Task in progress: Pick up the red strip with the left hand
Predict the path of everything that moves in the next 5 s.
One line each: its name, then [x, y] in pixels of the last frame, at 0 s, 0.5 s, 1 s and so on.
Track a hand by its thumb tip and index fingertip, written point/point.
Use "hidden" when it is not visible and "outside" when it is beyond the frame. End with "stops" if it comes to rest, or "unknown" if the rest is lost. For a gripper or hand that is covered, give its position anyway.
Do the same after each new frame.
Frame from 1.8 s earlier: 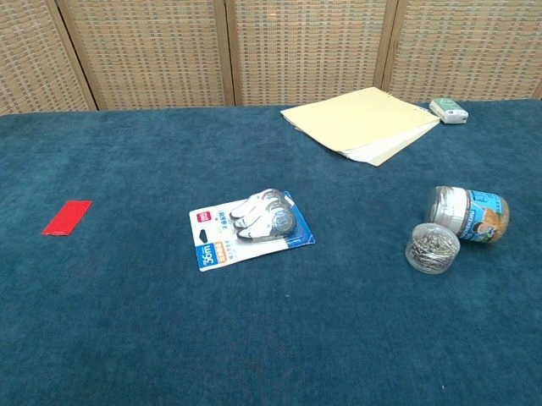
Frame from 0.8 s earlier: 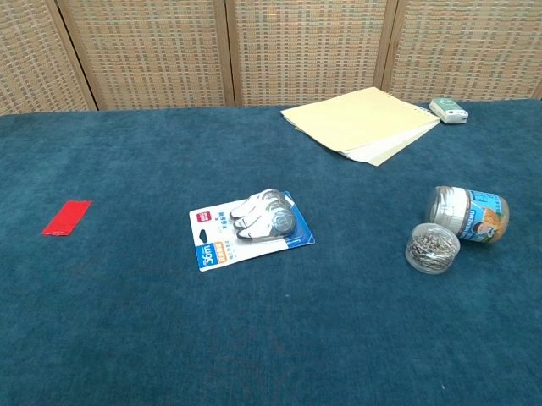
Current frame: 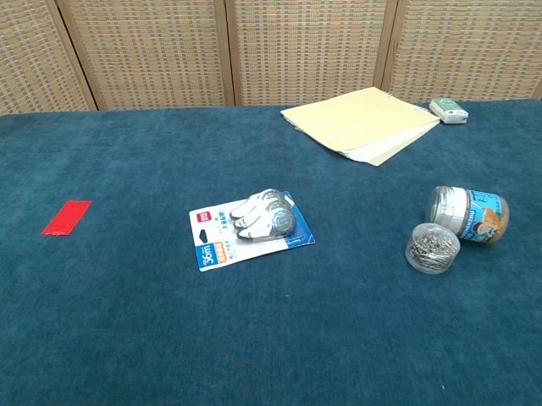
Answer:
left robot hand: outside [0, 211]/[30, 140] [22, 226]/[55, 153] [34, 232]/[67, 160] [42, 234]/[75, 164] [50, 237]/[84, 169] [57, 239]/[91, 173] [62, 238]/[96, 173] [76, 217]/[107, 156] [79, 206]/[108, 141] [55, 217]/[74, 183]

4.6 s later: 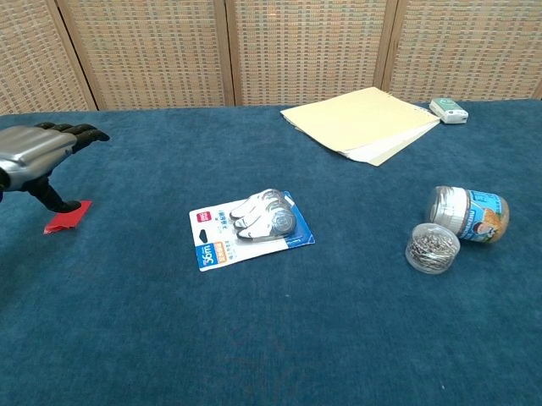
red strip: [68, 216] [68, 216] [68, 216] [68, 216] [68, 216] [68, 216] [69, 215] [69, 215] [68, 211] [68, 201] [67, 184]
left robot hand: [80, 205]/[108, 139] [49, 220]/[65, 194] [42, 228]/[49, 211] [55, 228]/[59, 214] [60, 228]/[63, 216] [62, 229]/[65, 219] [68, 228]/[70, 220] [67, 227]/[68, 222] [65, 219]/[67, 216] [71, 202]/[73, 198] [70, 179]/[73, 175]

